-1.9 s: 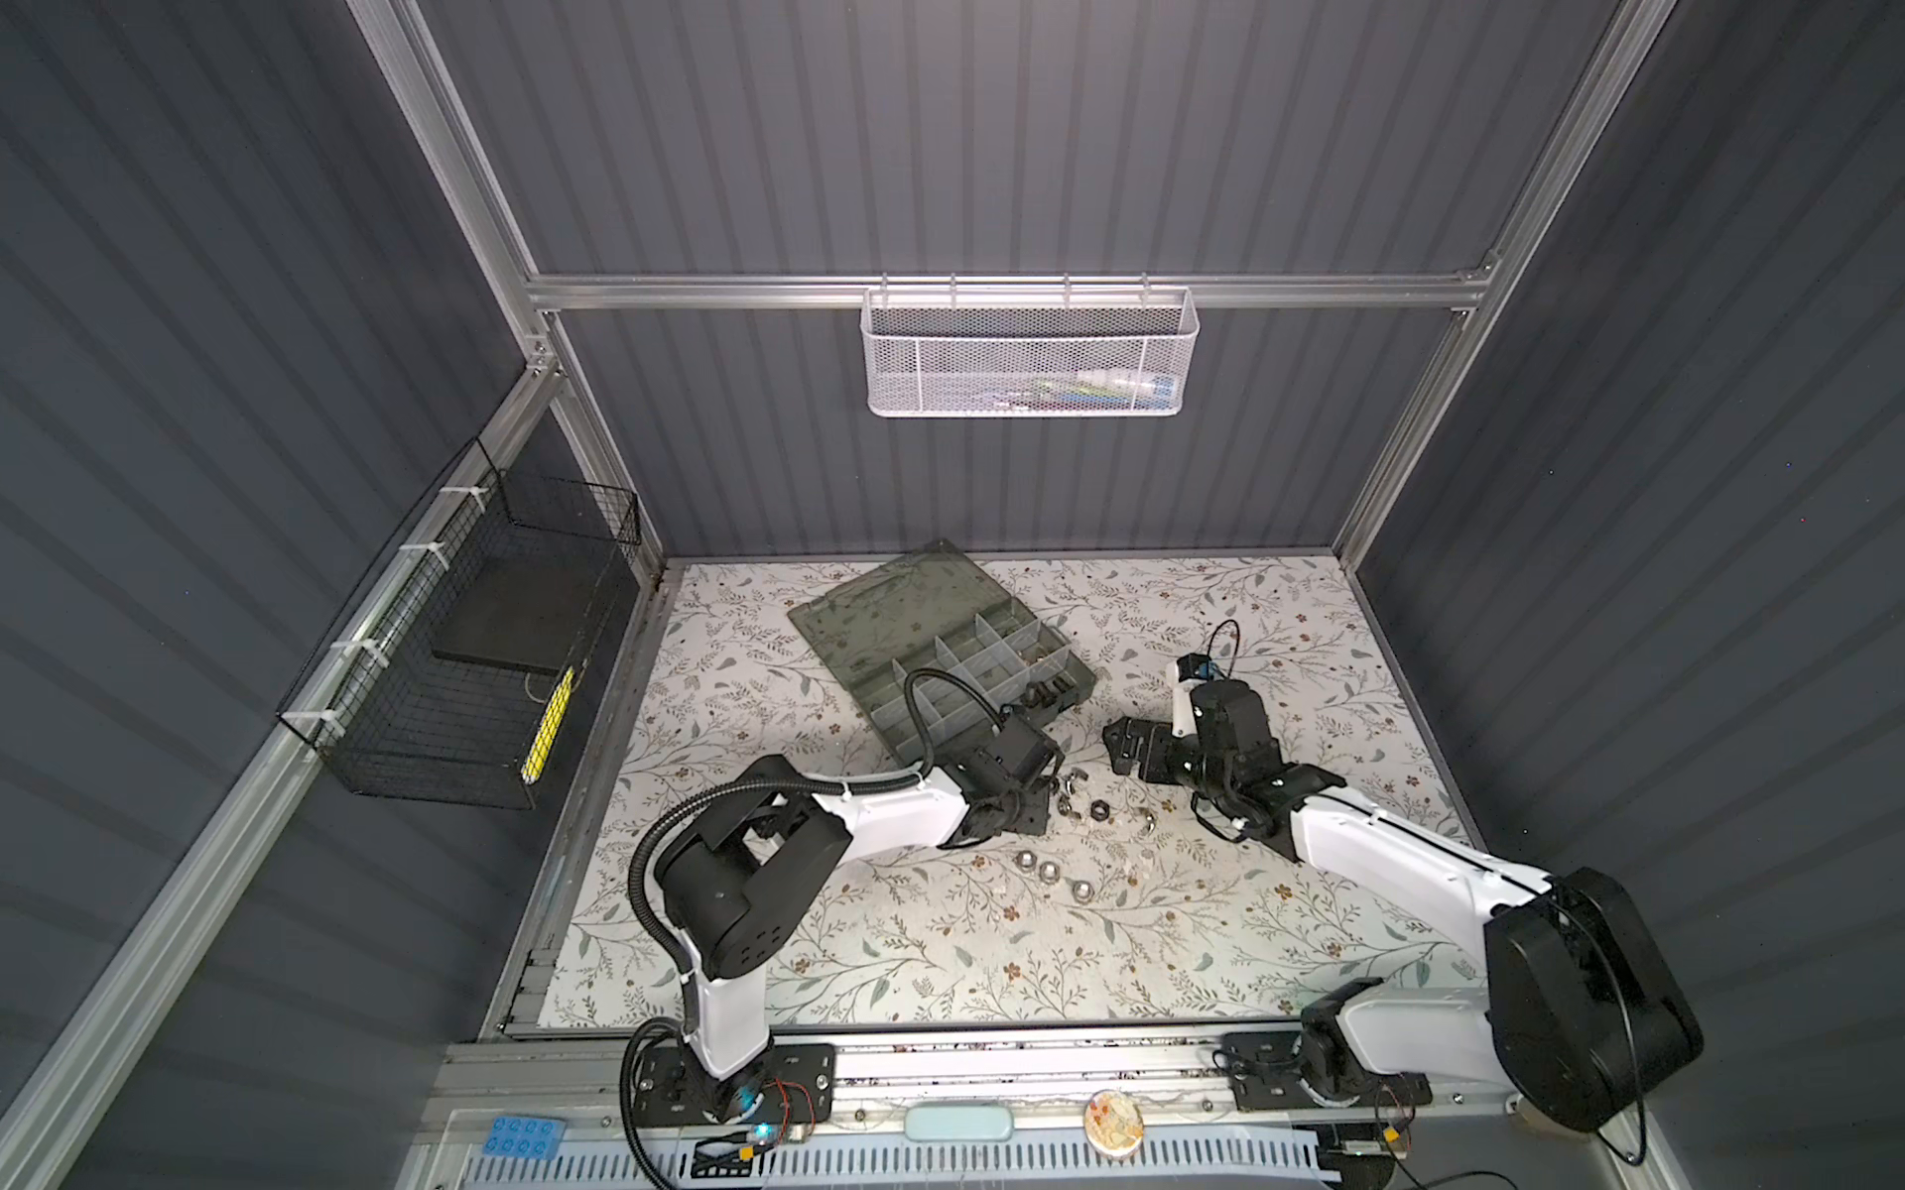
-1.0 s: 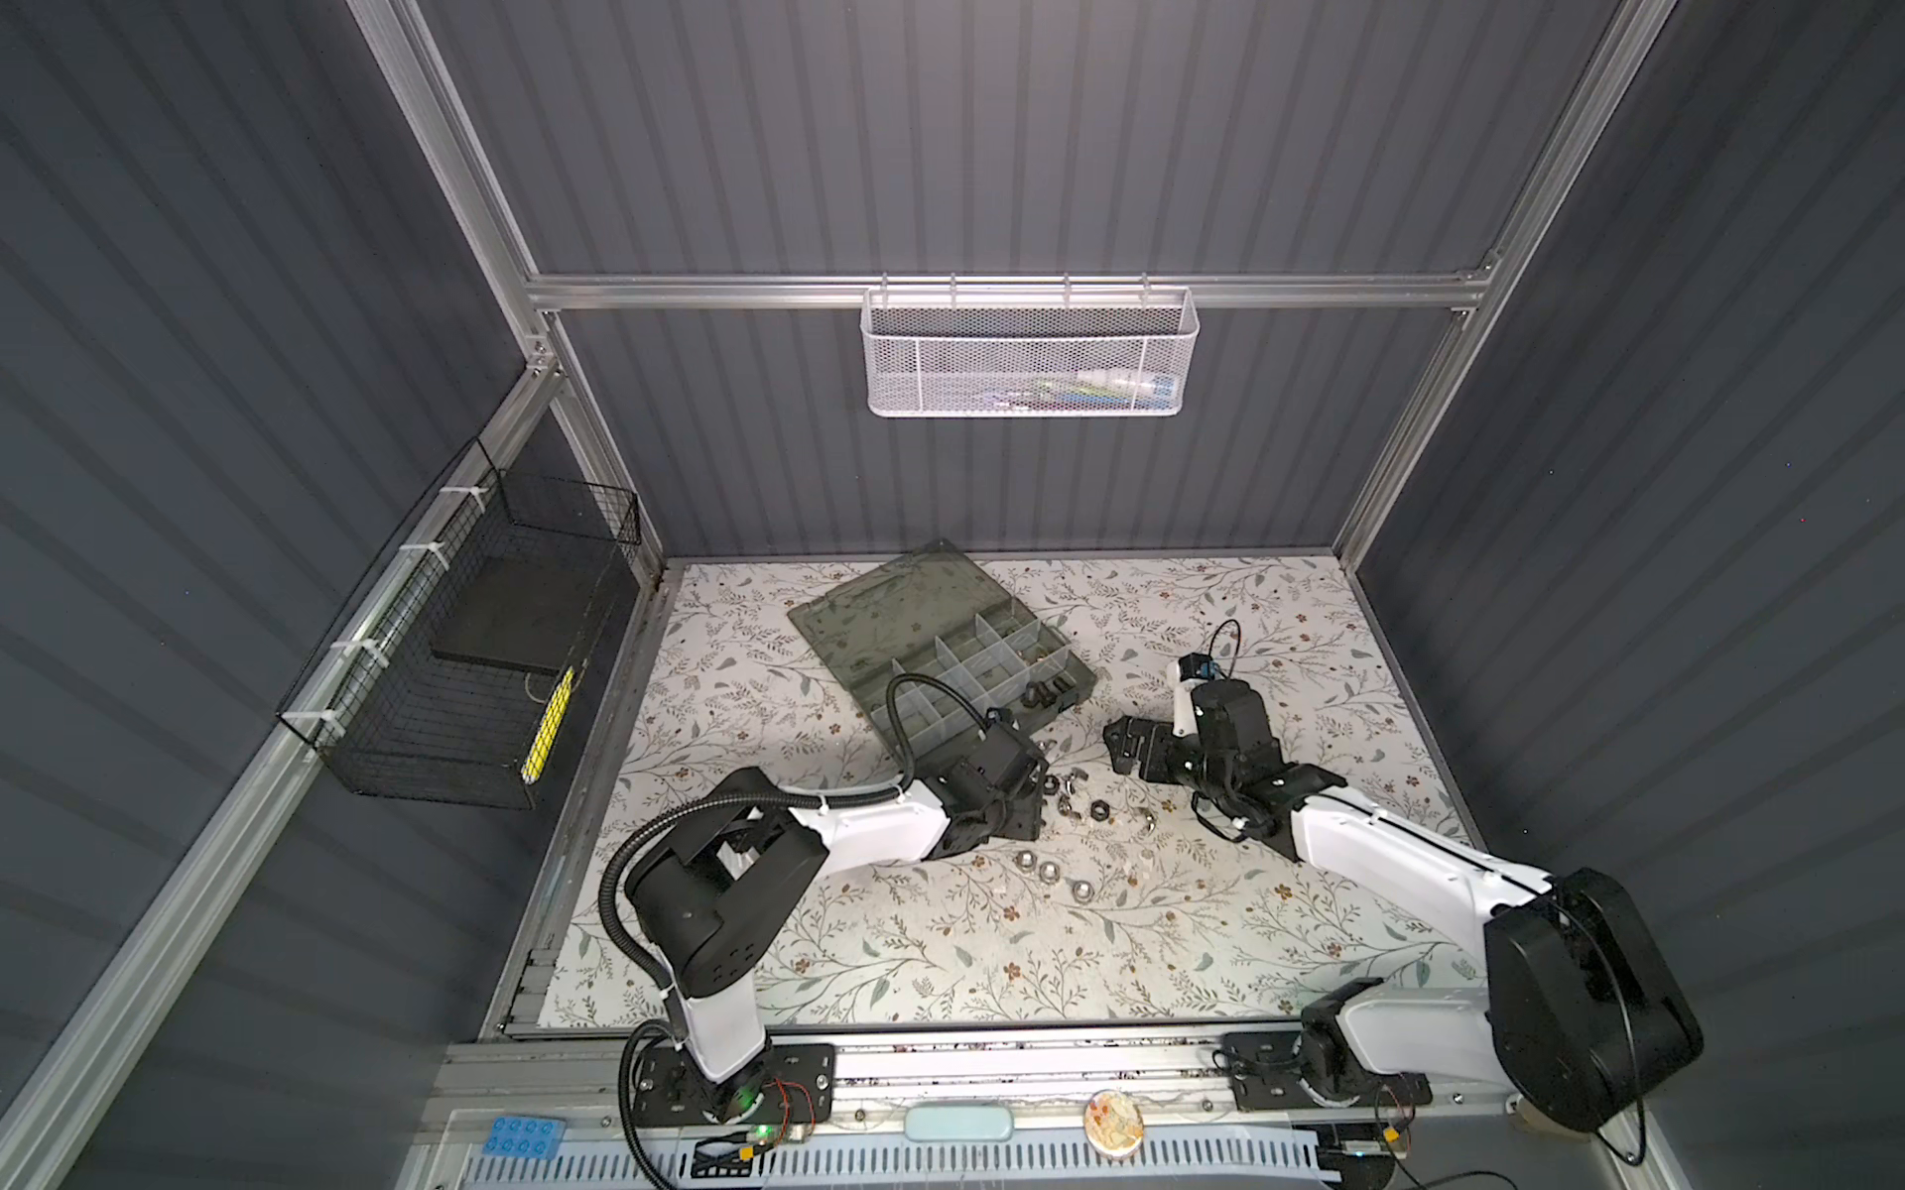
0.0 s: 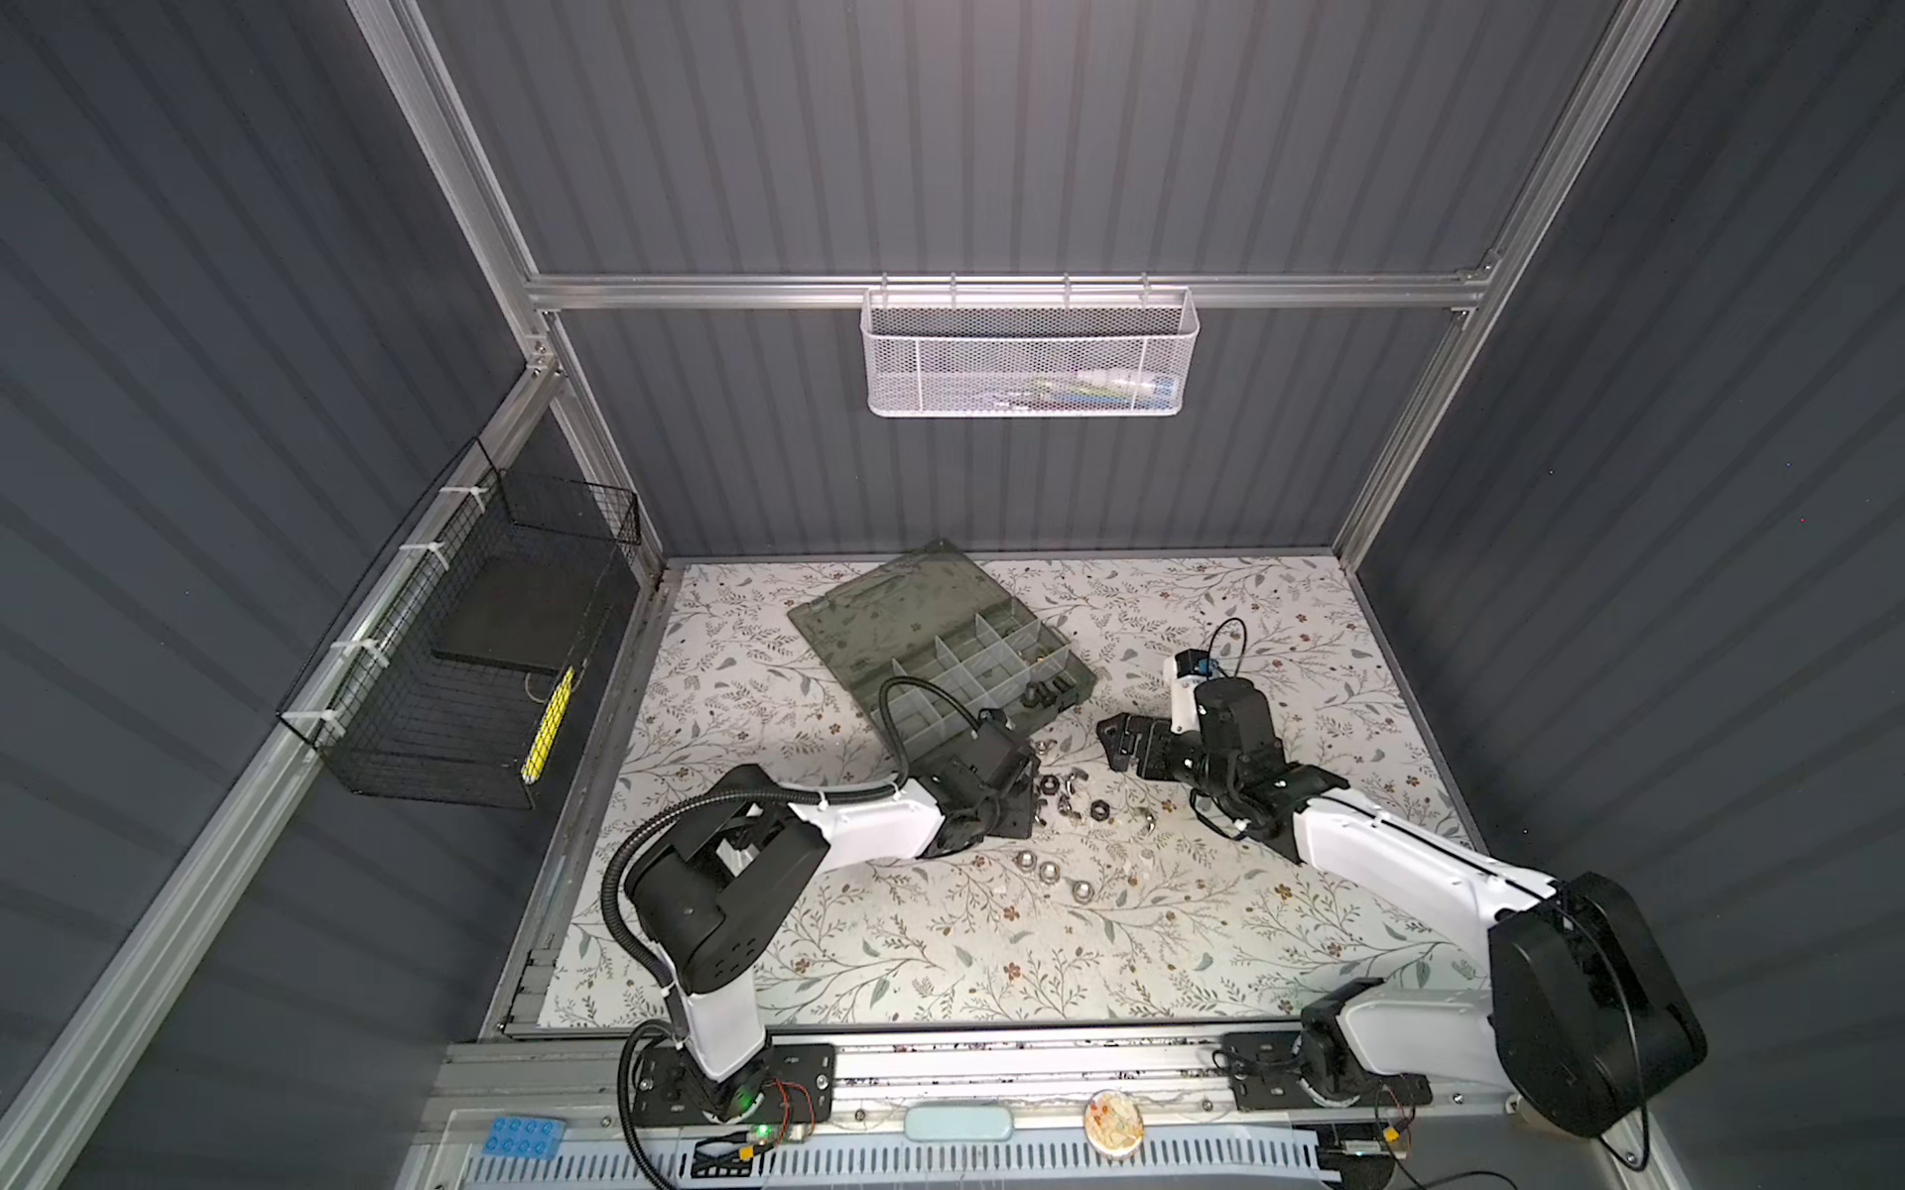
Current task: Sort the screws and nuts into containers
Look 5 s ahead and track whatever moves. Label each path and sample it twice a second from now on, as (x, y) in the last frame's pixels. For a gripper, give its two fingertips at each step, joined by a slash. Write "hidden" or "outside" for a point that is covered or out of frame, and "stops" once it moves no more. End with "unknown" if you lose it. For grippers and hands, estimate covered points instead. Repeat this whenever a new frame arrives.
left gripper: (1024, 818)/(1018, 830) (1024, 810)/(1018, 822) (1001, 783)/(995, 795) (961, 744)/(956, 756) (973, 746)/(967, 759) (969, 741)/(964, 759) (945, 728)/(941, 752) (997, 750)/(992, 776) (1047, 789)/(1038, 816) stops

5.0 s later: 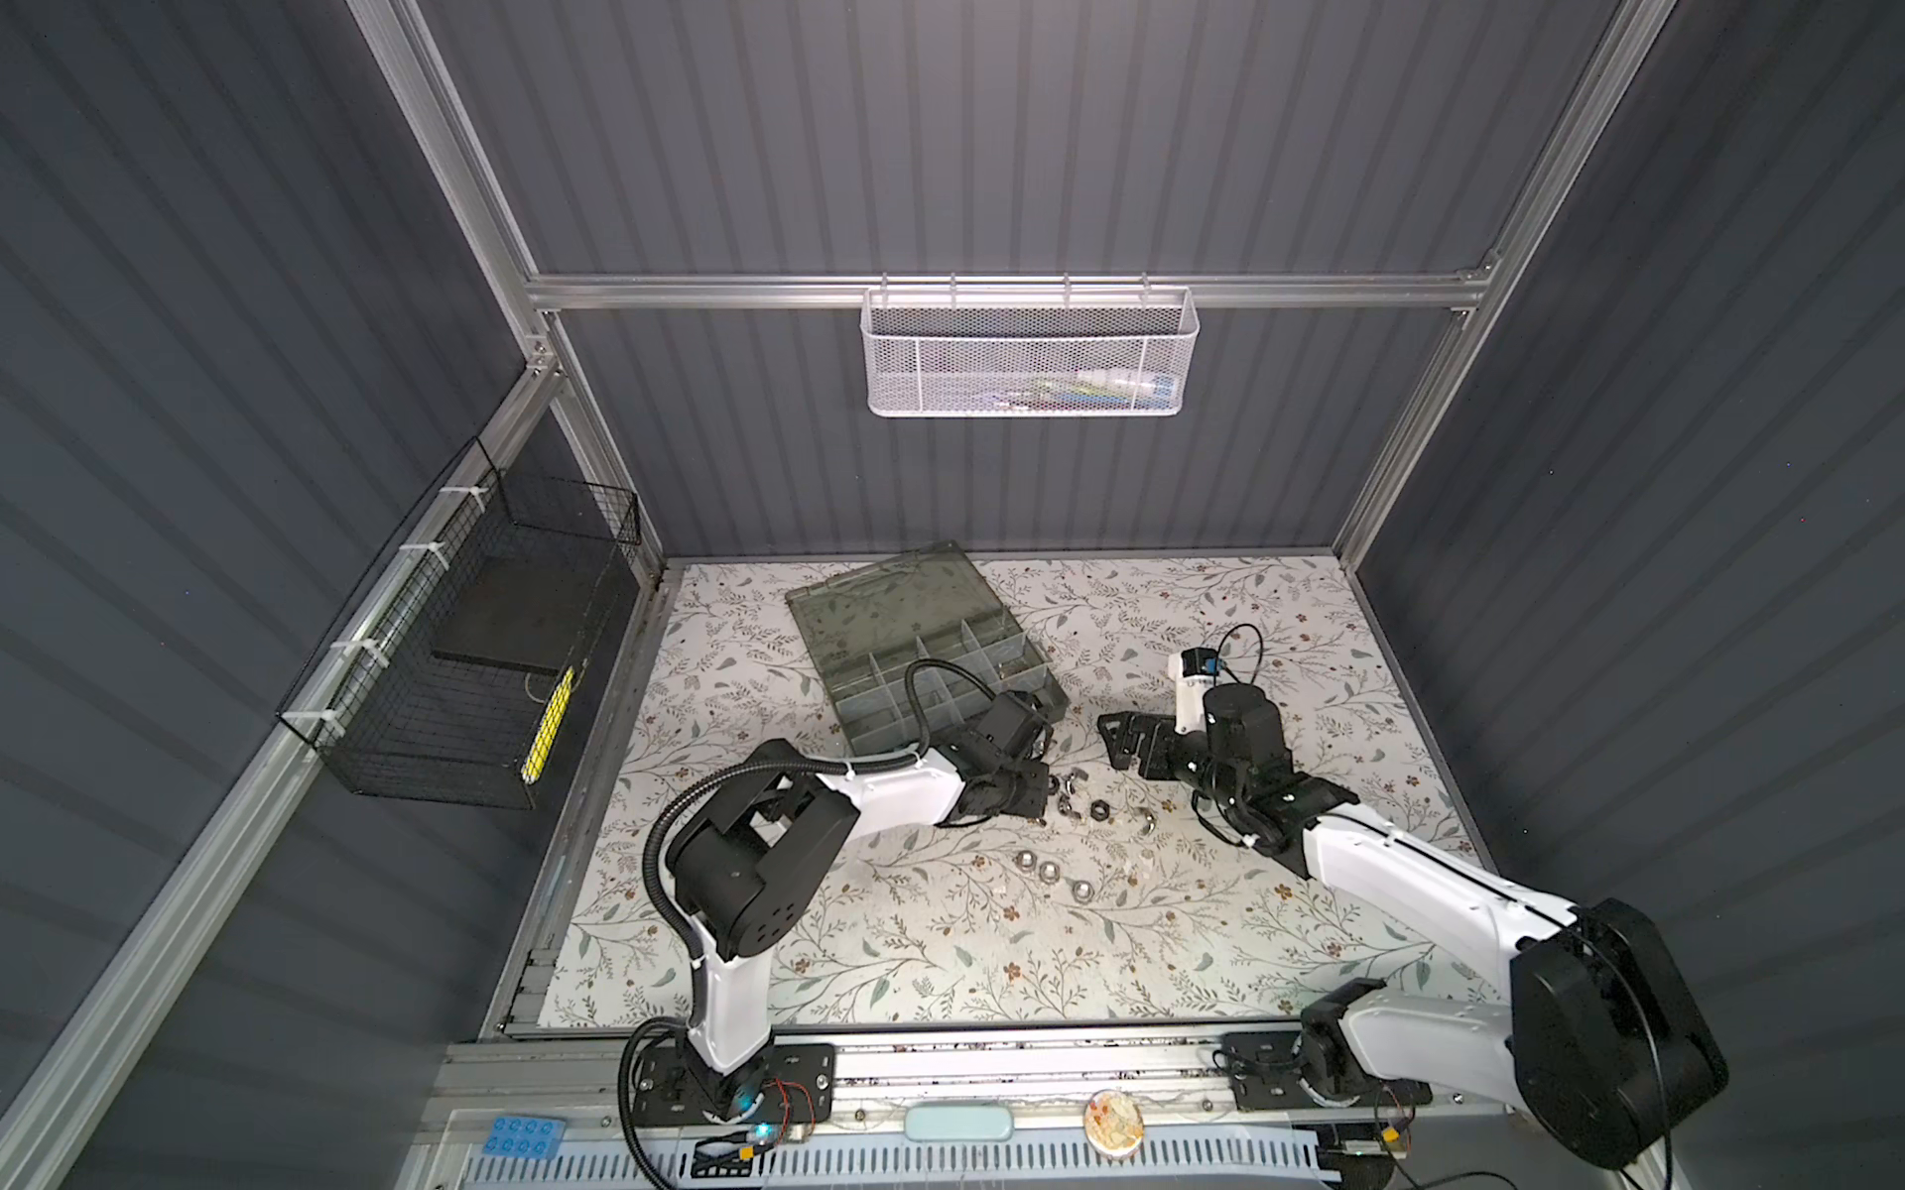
left gripper: (1045, 797)/(1039, 812) (1040, 800)/(1034, 812) (1037, 798)/(1031, 810) (1024, 787)/(1018, 799) (967, 756)/(962, 768) (891, 715)/(888, 727) (885, 710)/(881, 723) (899, 700)/(893, 721) (988, 711)/(985, 738) (1031, 756)/(1023, 782) (1041, 774)/(1036, 791)
right gripper: (1098, 723)/(1119, 768) (1098, 723)/(1119, 768) (1098, 723)/(1119, 768) (1092, 725)/(1113, 772) (1061, 748)/(1087, 794) (1017, 780)/(1053, 826) (1003, 788)/(1042, 836) (1008, 781)/(1046, 829) (1034, 764)/(1070, 815) (1047, 758)/(1084, 813) (1048, 753)/(1089, 812)

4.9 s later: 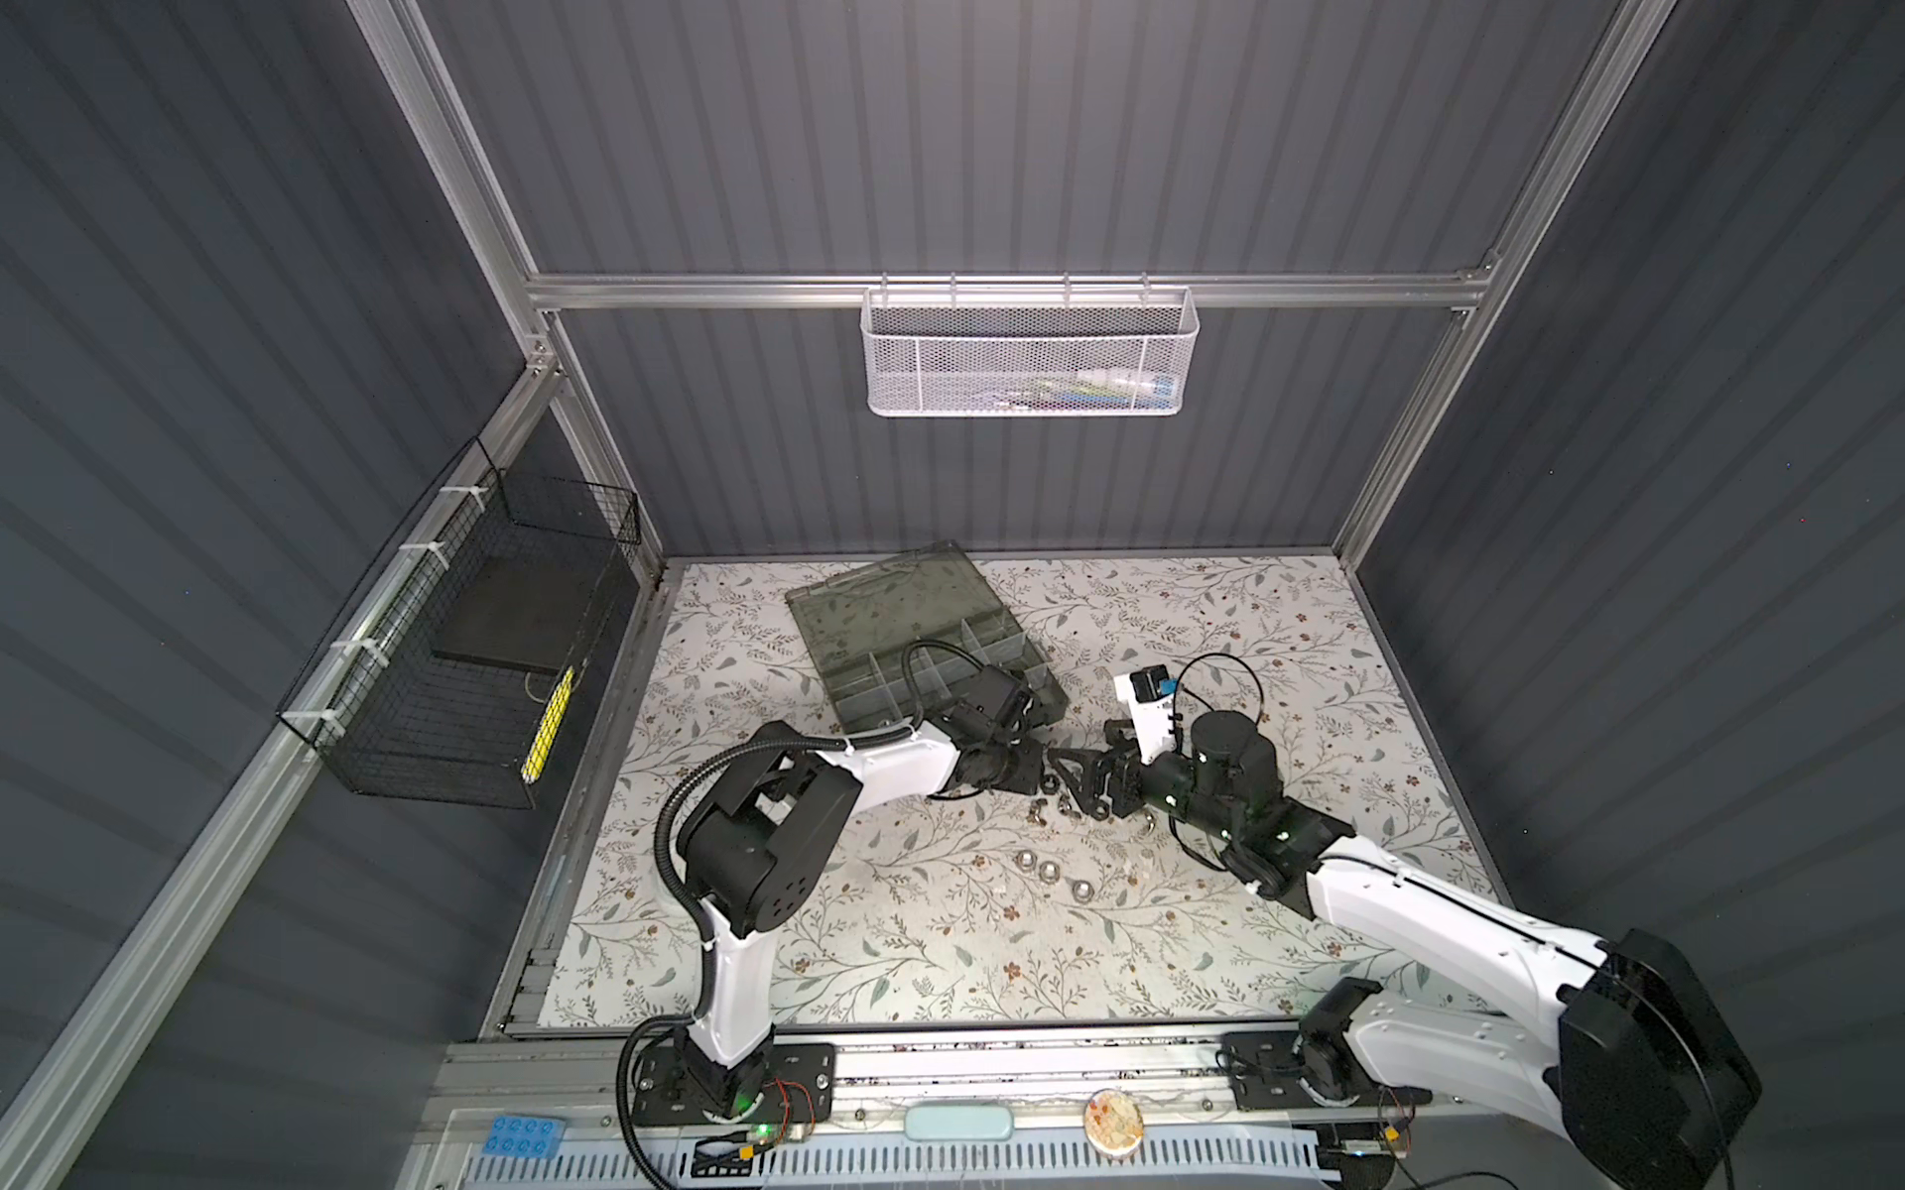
left gripper: (1042, 773)/(1036, 791) (1038, 777)/(1034, 789) (1035, 775)/(1032, 785) (999, 734)/(996, 745) (915, 689)/(912, 701) (880, 701)/(877, 711) (875, 708)/(872, 717) (878, 706)/(872, 722) (881, 694)/(875, 712) (926, 679)/(920, 705) (995, 715)/(984, 743)
right gripper: (1048, 753)/(1089, 812) (1048, 753)/(1089, 812) (1048, 753)/(1089, 812) (1042, 758)/(1082, 816) (1013, 788)/(1056, 842) (1001, 799)/(1048, 853) (1000, 800)/(1048, 852) (1000, 798)/(1048, 851) (1003, 795)/(1048, 848) (1020, 778)/(1059, 828) (1059, 752)/(1093, 808)

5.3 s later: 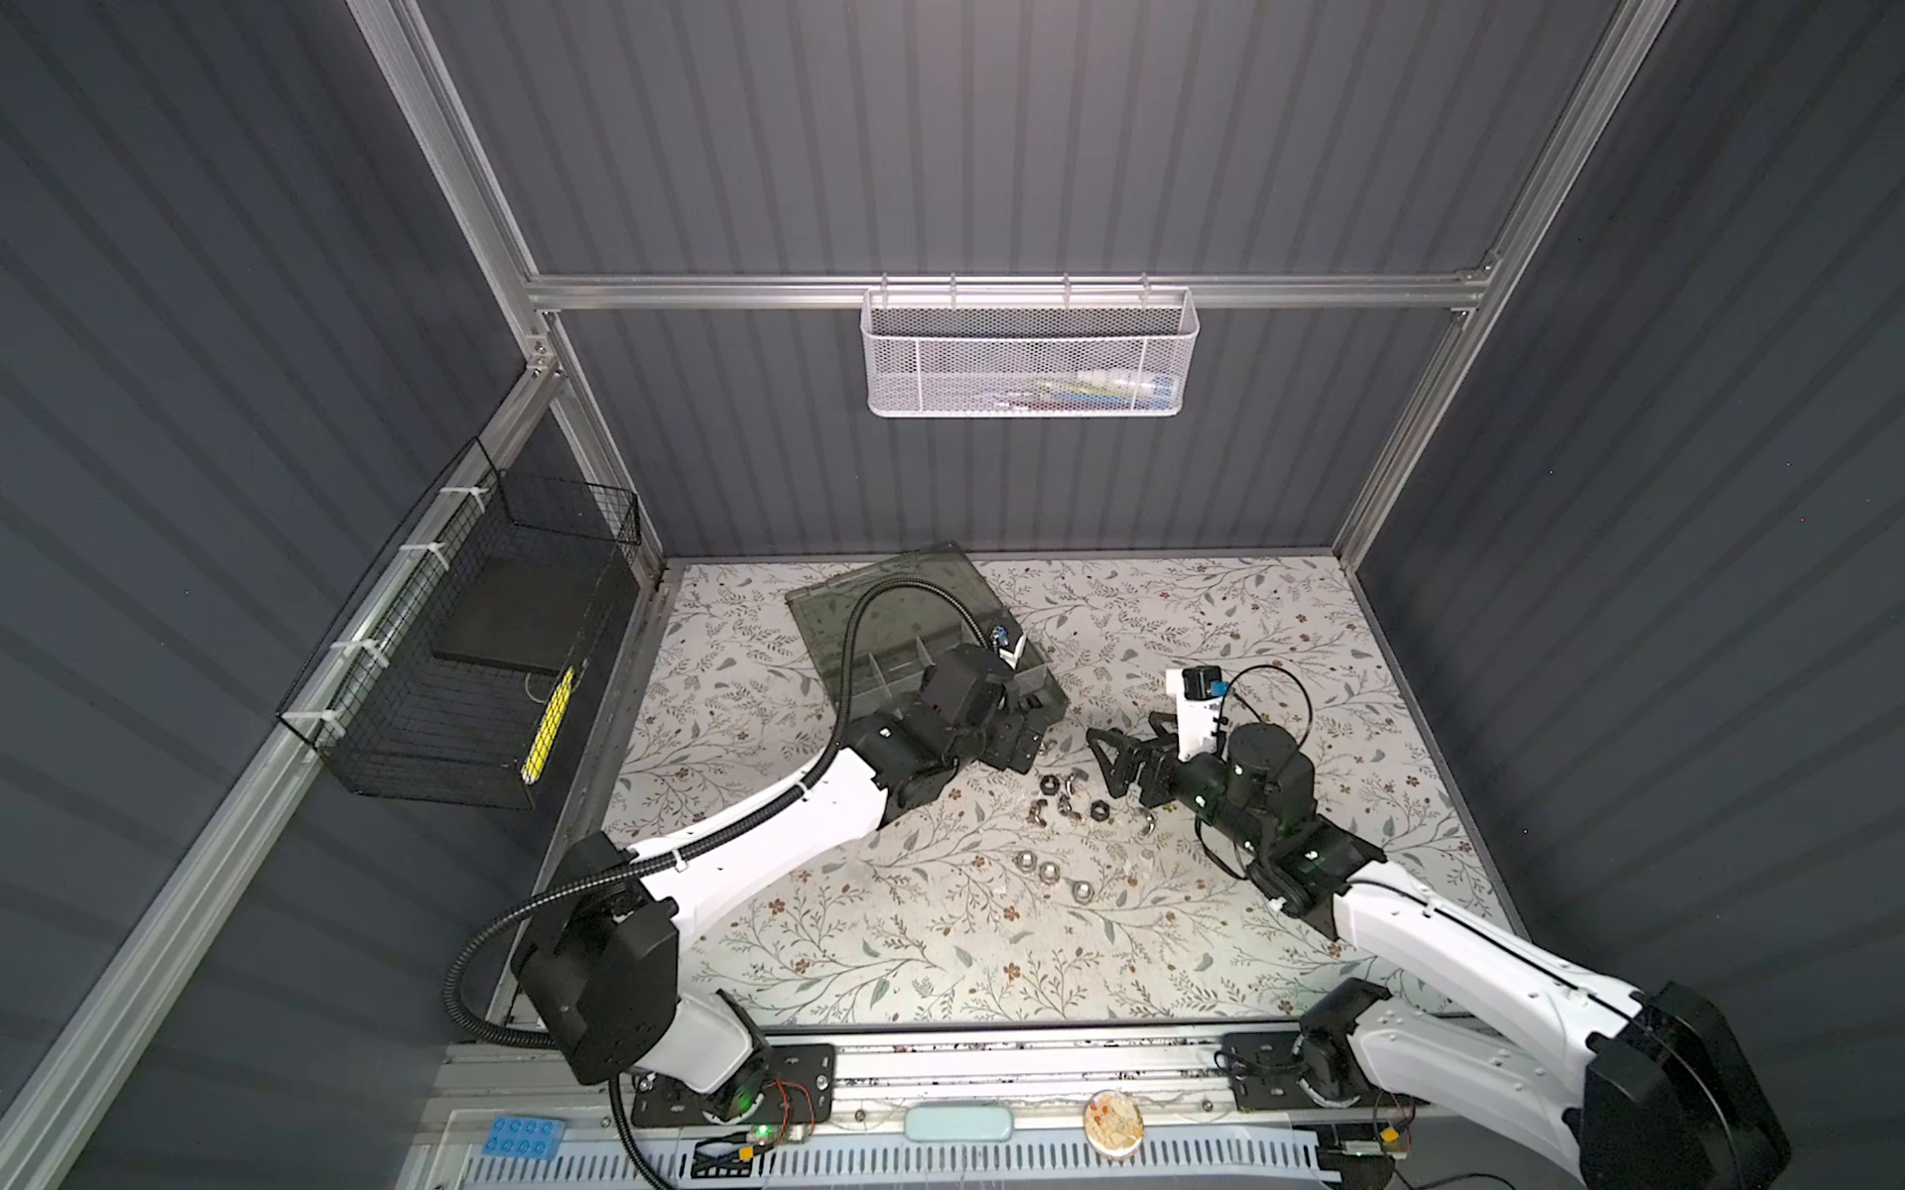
left gripper: (1042, 741)/(1027, 771) (1035, 769)/(1018, 800) (1054, 845)/(1033, 878) (1040, 863)/(1022, 887) (1027, 863)/(1015, 878) (1025, 848)/(1013, 863) (992, 785)/(983, 800) (911, 718)/(907, 732) (873, 701)/(870, 715) (875, 708)/(872, 723) (903, 692)/(897, 718)
right gripper: (1086, 735)/(1116, 794) (1088, 734)/(1117, 794) (1089, 732)/(1119, 794) (1089, 732)/(1118, 793) (1089, 732)/(1116, 791) (1082, 739)/(1111, 798) (1051, 762)/(1088, 821) (1017, 788)/(1060, 844) stops

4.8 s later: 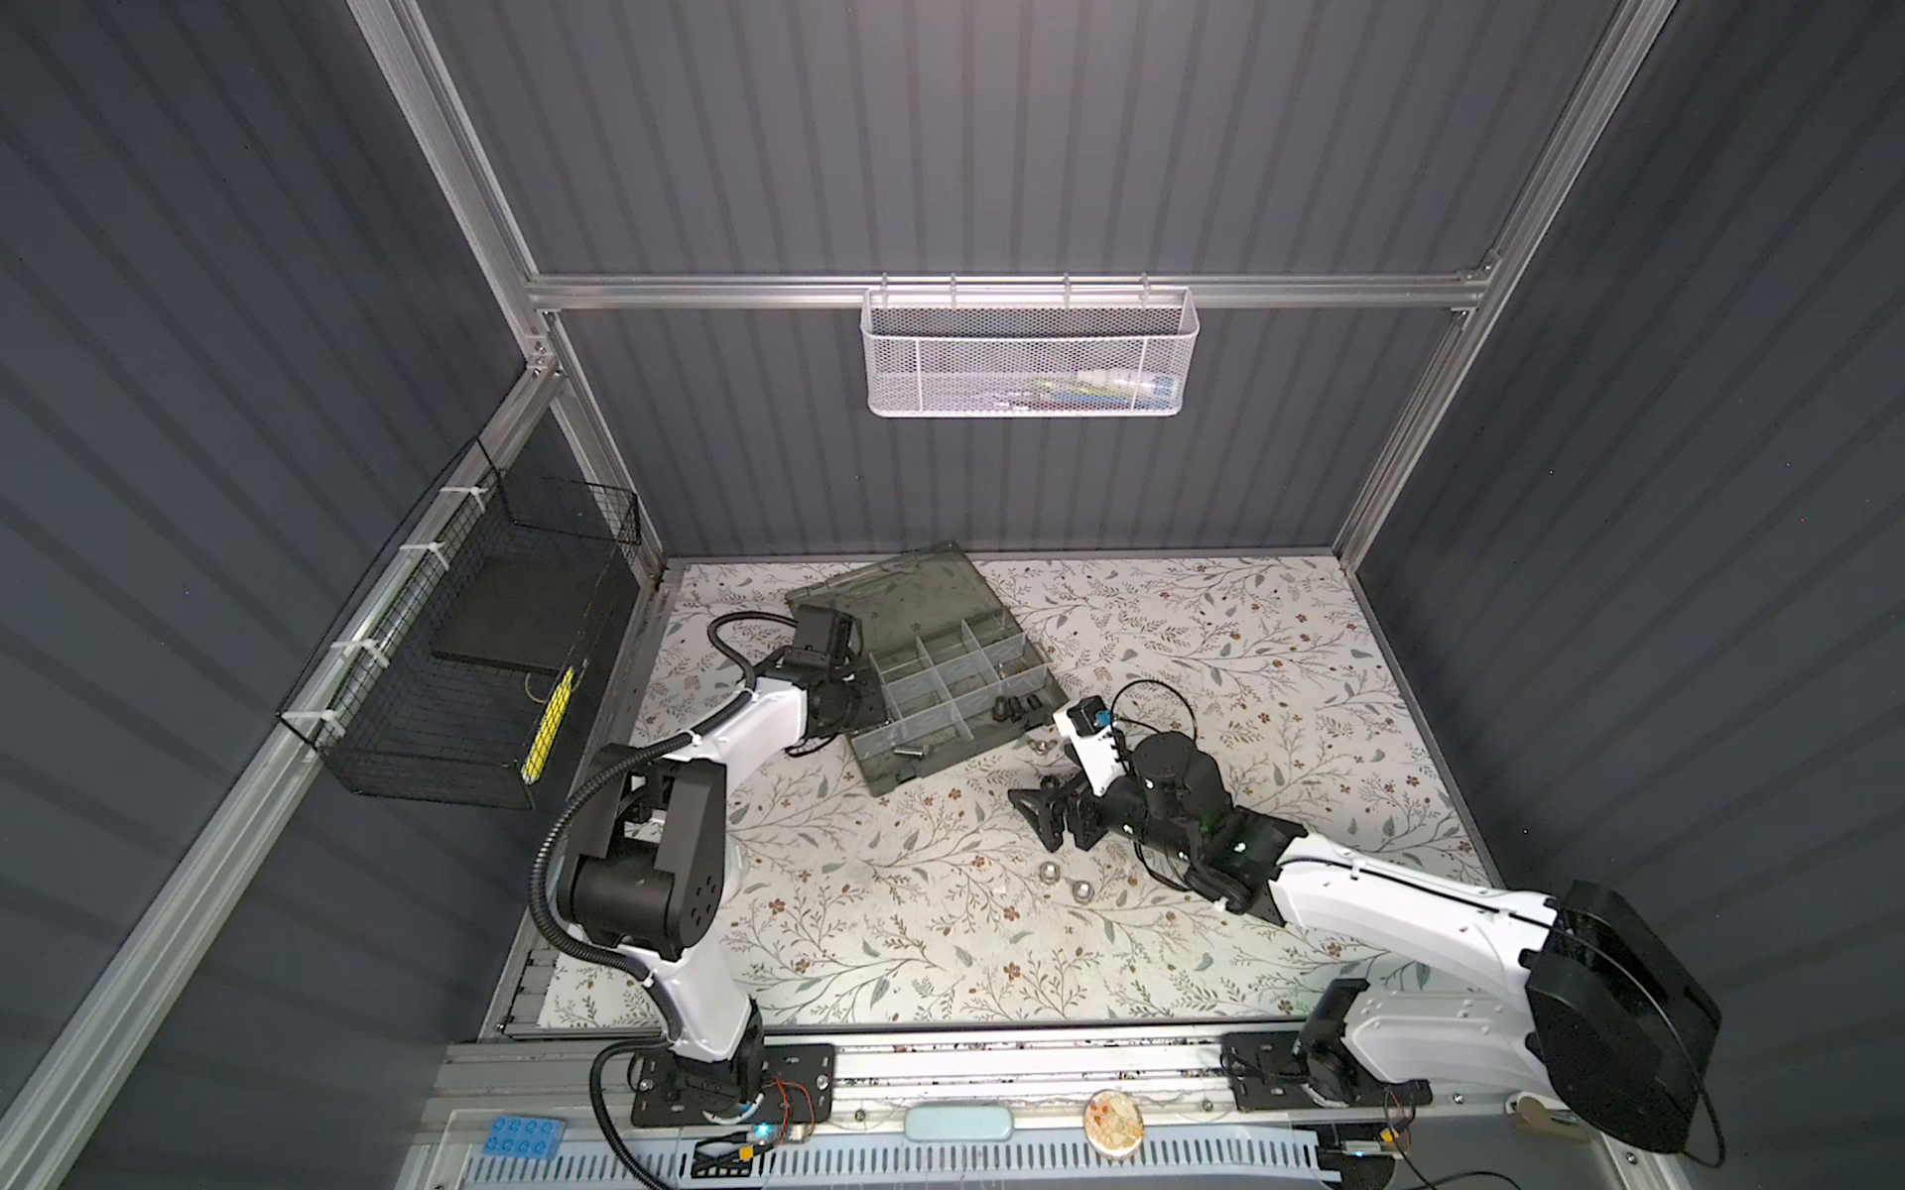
left gripper: (881, 702)/(875, 726) (941, 706)/(935, 733) (1010, 752)/(1002, 782) (1071, 821)/(1058, 851) (1076, 864)/(1061, 888) (1070, 879)/(1056, 899) (1062, 889)/(1050, 904) (1050, 873)/(1039, 888) (995, 791)/(990, 806) (917, 704)/(914, 719) (874, 691)/(871, 706)
right gripper: (1009, 791)/(1051, 845) (1025, 779)/(1064, 834) (1064, 747)/(1098, 808) (1119, 762)/(1142, 827) (1141, 772)/(1160, 835) (1146, 773)/(1163, 836) (1145, 771)/(1160, 833) (1134, 770)/(1153, 829) (1101, 761)/(1128, 817) (1012, 744)/(1044, 800) (972, 789)/(1010, 842)

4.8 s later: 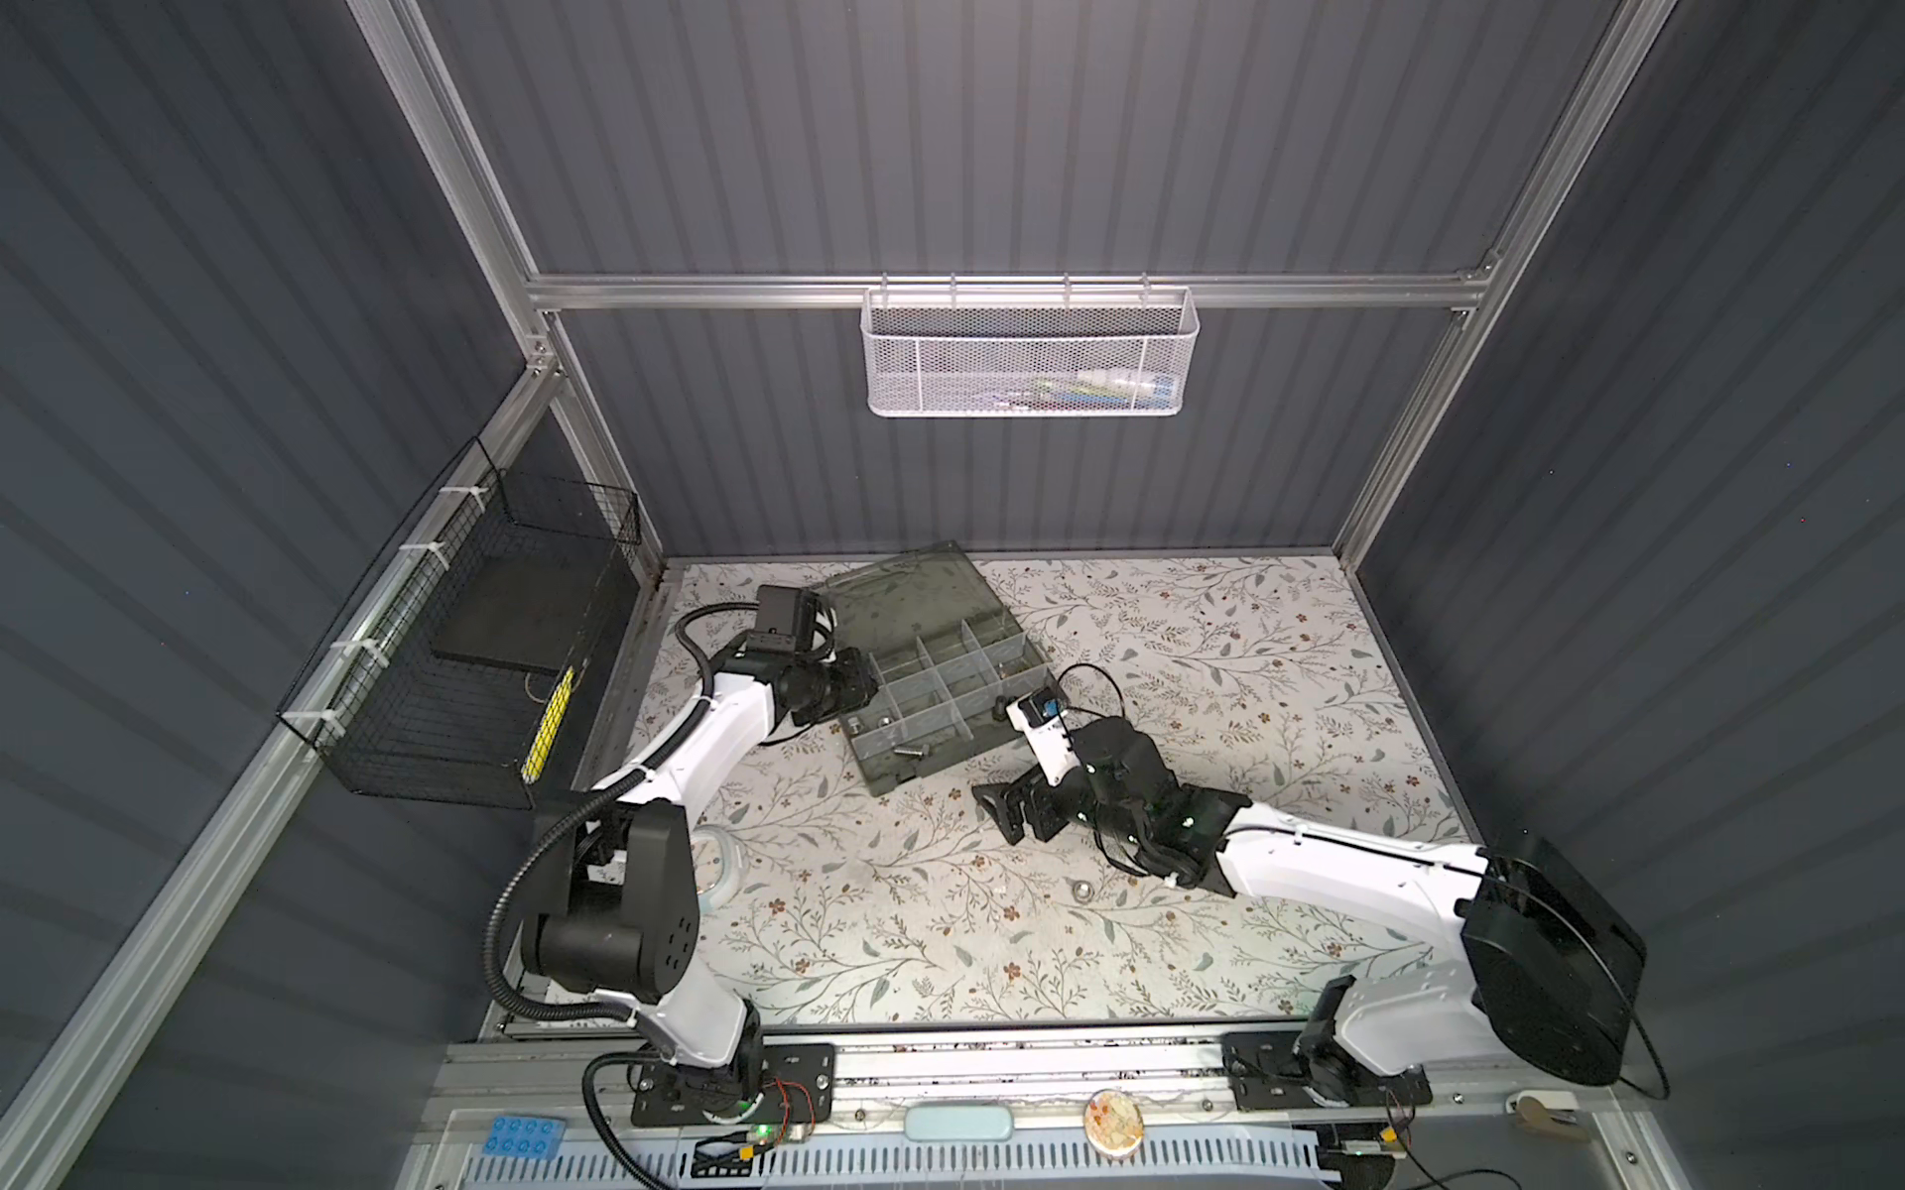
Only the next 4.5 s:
left gripper: (875, 684)/(872, 699) (873, 701)/(868, 716) (882, 708)/(876, 725) (907, 699)/(901, 722) (945, 703)/(940, 731) (1024, 759)/(1016, 789) (1105, 853)/(1088, 883) (1108, 884)/(1090, 910) (1100, 897)/(1083, 919) (1098, 901)/(1083, 919)
right gripper: (973, 788)/(1012, 842) (970, 790)/(1008, 842) (967, 791)/(1006, 842) (967, 789)/(1006, 842) (987, 774)/(1023, 828) (1071, 723)/(1092, 780) (1167, 690)/(1168, 746) (1184, 694)/(1181, 744) stops

